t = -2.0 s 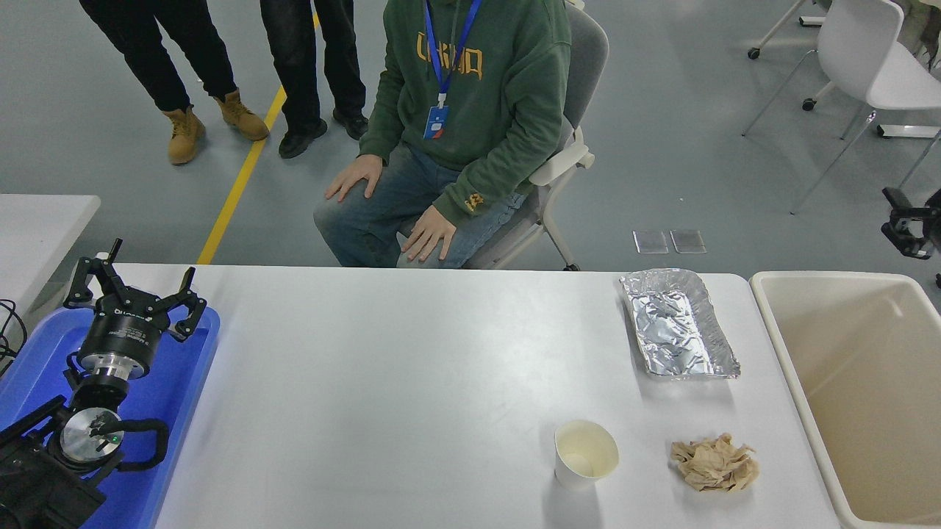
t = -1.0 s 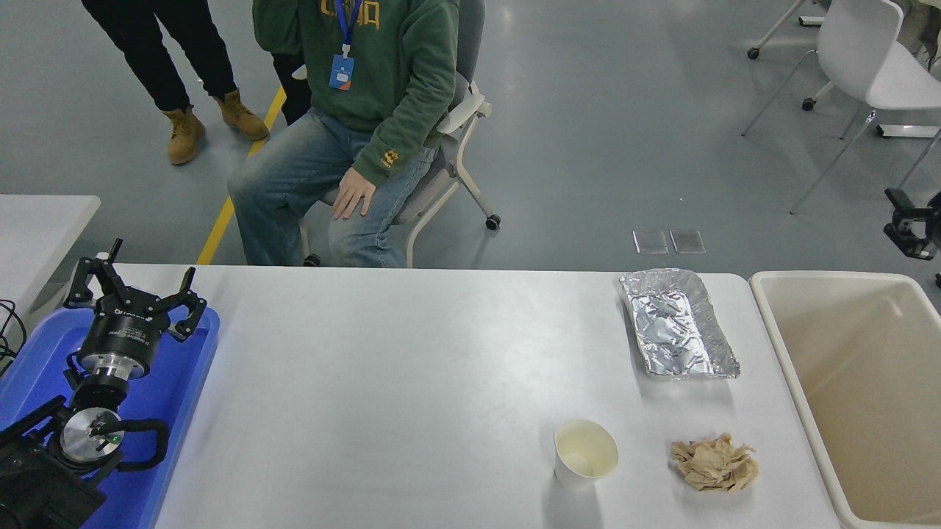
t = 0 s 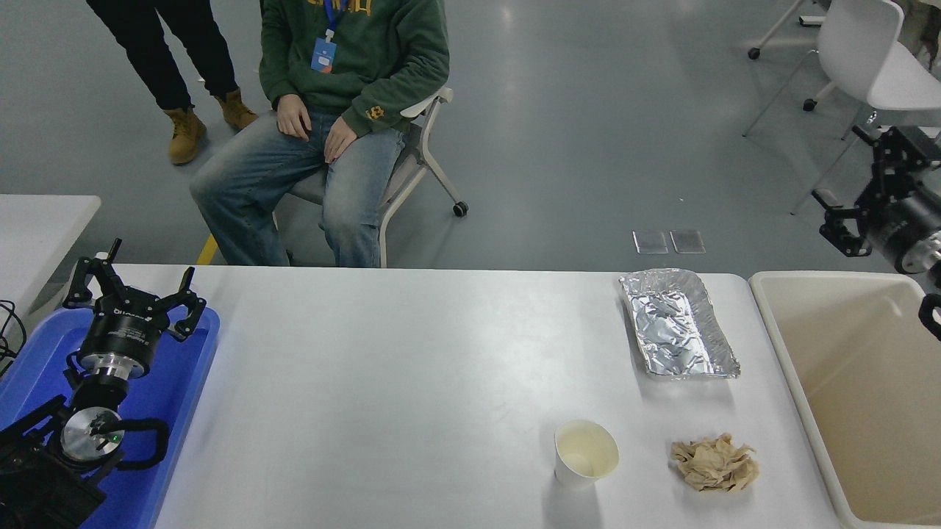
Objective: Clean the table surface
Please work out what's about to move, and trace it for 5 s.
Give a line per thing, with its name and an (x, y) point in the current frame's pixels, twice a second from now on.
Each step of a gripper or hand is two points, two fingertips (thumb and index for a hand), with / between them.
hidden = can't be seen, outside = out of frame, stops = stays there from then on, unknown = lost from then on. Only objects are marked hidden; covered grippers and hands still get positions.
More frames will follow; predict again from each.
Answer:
human hand on the left: (310, 128)/(307, 140) (308, 129)/(305, 142) (308, 111)/(307, 125) (316, 65)/(321, 82) (343, 30)/(353, 61) (341, 58)/(350, 90) (334, 66)/(346, 96) stops
human hand on the right: (328, 144)/(325, 160) (327, 144)/(324, 161) (324, 116)/(320, 134) (316, 51)/(310, 65) (324, 40)/(308, 50) (318, 63)/(301, 72) outside outside outside outside outside
robot's right gripper: (881, 121)/(836, 180) (777, 134)/(761, 191) (685, 226)/(699, 264) (659, 317)/(686, 335) (664, 364)/(694, 376) (663, 409)/(695, 415) (648, 433)/(681, 443) (610, 466)/(647, 475) (602, 463)/(645, 474) (589, 458)/(634, 472) (577, 448)/(622, 462)

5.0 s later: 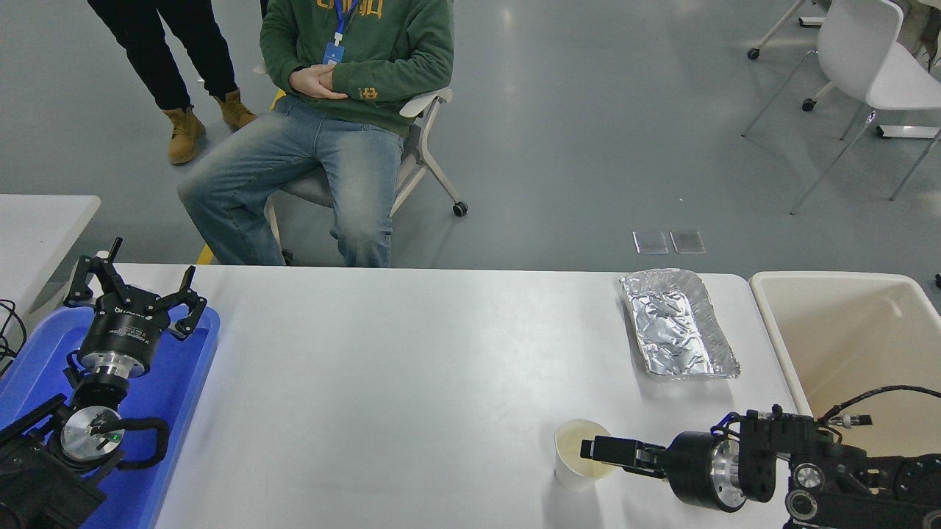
white paper cup: (585, 454) (585, 454) (581, 455) (578, 449) (582, 427) (593, 377) (633, 295) (713, 224) (763, 192) (772, 181) (823, 166)
robot's right gripper: (577, 448)/(622, 462) (567, 445)/(609, 457) (570, 453)/(586, 456) (585, 447)/(585, 447) (591, 440)/(591, 440) (598, 384)/(598, 384) (642, 299)/(642, 299) (734, 223)/(734, 223) (781, 201)/(781, 201) (783, 191)/(783, 191) (828, 172)/(828, 172)

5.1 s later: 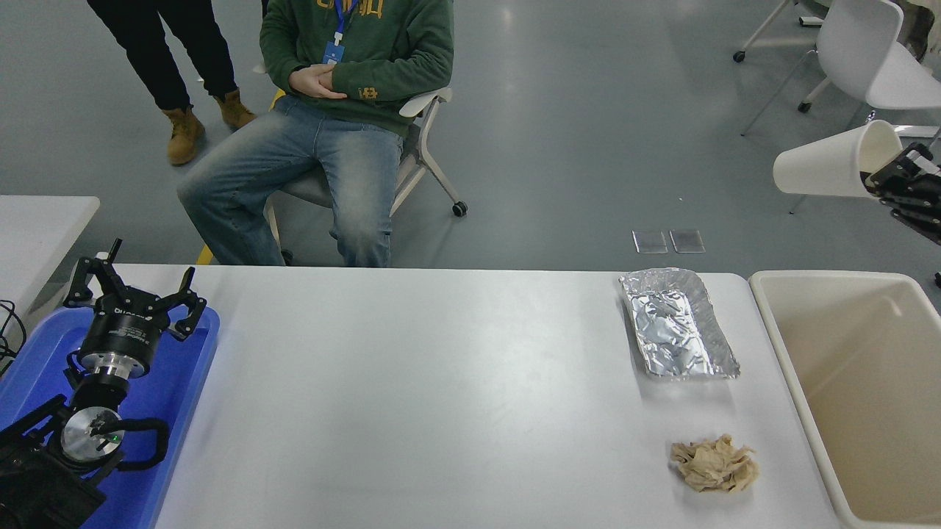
white paper cup: (840, 162) (925, 210) (929, 261) (901, 299) (870, 329) (864, 334) hidden hidden hidden hidden hidden
robot's right gripper: (853, 173)/(853, 173) outside outside (909, 317)/(909, 317) (880, 338)/(880, 338) (849, 329)/(911, 356) (848, 322)/(909, 351) (853, 307)/(909, 341) (856, 271)/(898, 314) (794, 190)/(801, 242) (740, 128)/(714, 187)

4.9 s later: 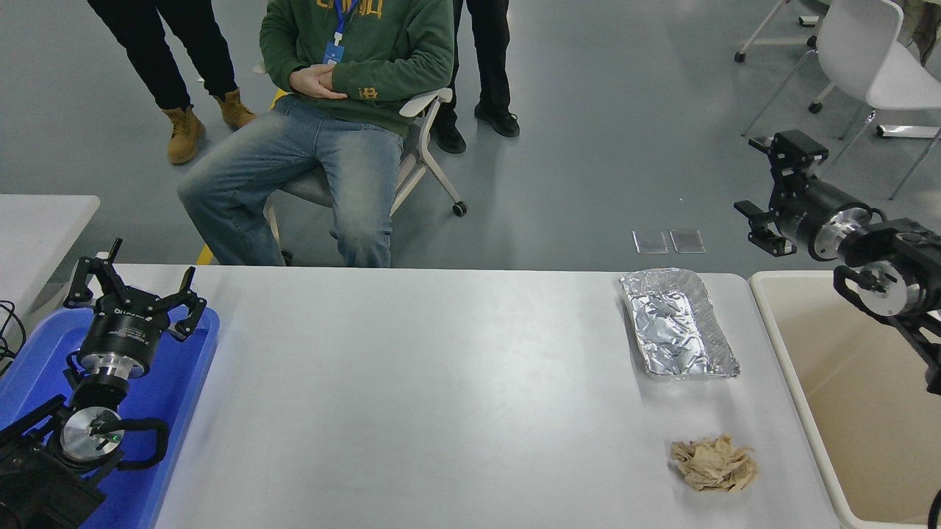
robot's right gripper: (751, 131)/(731, 190) (720, 154)/(676, 205) (729, 200)/(675, 239) (722, 213)/(667, 250) (721, 212)/(666, 249) (722, 185)/(680, 235) (705, 171)/(702, 221) (660, 214)/(693, 238) (659, 264)/(705, 266) (662, 294)/(709, 279) (685, 317)/(734, 300)

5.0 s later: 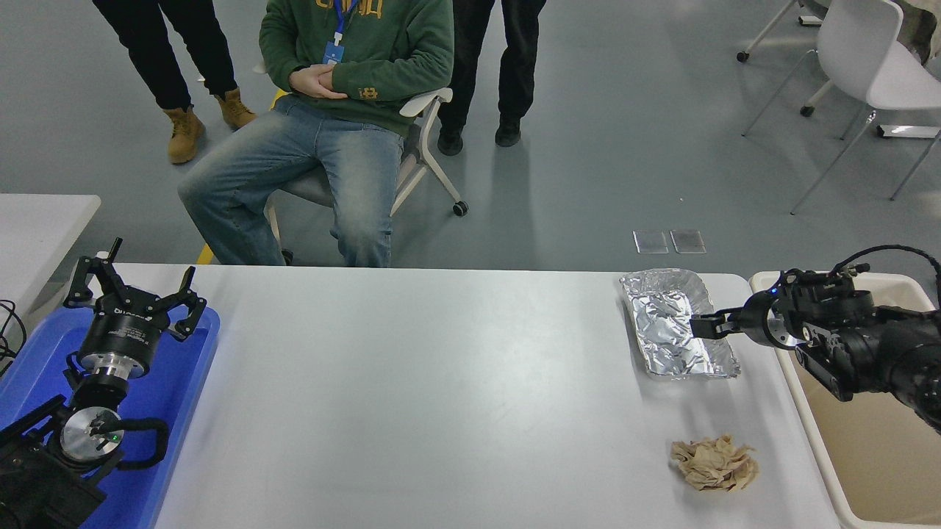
aluminum foil tray: (678, 325) (678, 325) (678, 325) (677, 324) (680, 317) (679, 305) (701, 258) (779, 142) (832, 92) (837, 91) (887, 98)
human hand on the left: (334, 66)/(347, 96) (334, 66)/(347, 96) (334, 66)/(347, 96) (334, 66)/(347, 96) (334, 66)/(347, 96) (334, 66)/(347, 96) (334, 66)/(347, 96) (334, 66)/(347, 96) (332, 69)/(346, 95) (324, 85)/(339, 89) (322, 89)/(336, 86)
human hand on the right: outside outside outside outside outside outside outside outside outside (322, 84)/(296, 49) (386, 107)/(385, 108)
robot's right gripper: (686, 318)/(735, 302) (701, 337)/(748, 328) (691, 346)/(731, 339) (705, 349)/(721, 346) (718, 342)/(718, 342) (708, 334)/(708, 334) (727, 296)/(727, 296) (798, 187)/(798, 187) (855, 139)/(855, 139) (862, 137)/(862, 137) (905, 145)/(905, 145)

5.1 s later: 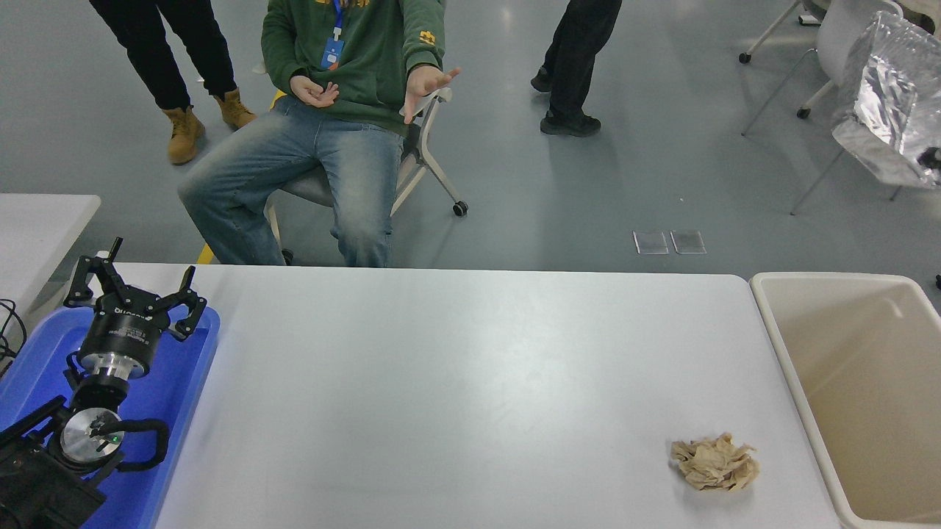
aluminum foil tray: (898, 100) (926, 158) (917, 241) (904, 304) (869, 363) hidden hidden hidden hidden hidden hidden
human hand on the right: (401, 113)/(407, 122) (361, 68)/(381, 32) (333, 135)/(333, 145) (327, 148)/(322, 168) stops
robot's right gripper: (917, 148)/(917, 148) outside outside (936, 340)/(936, 340) (932, 372)/(939, 377) (909, 373)/(933, 390) (896, 355)/outside (881, 319)/(919, 367) (830, 232)/(837, 284) (745, 171)/(727, 228) (695, 179)/(655, 229)

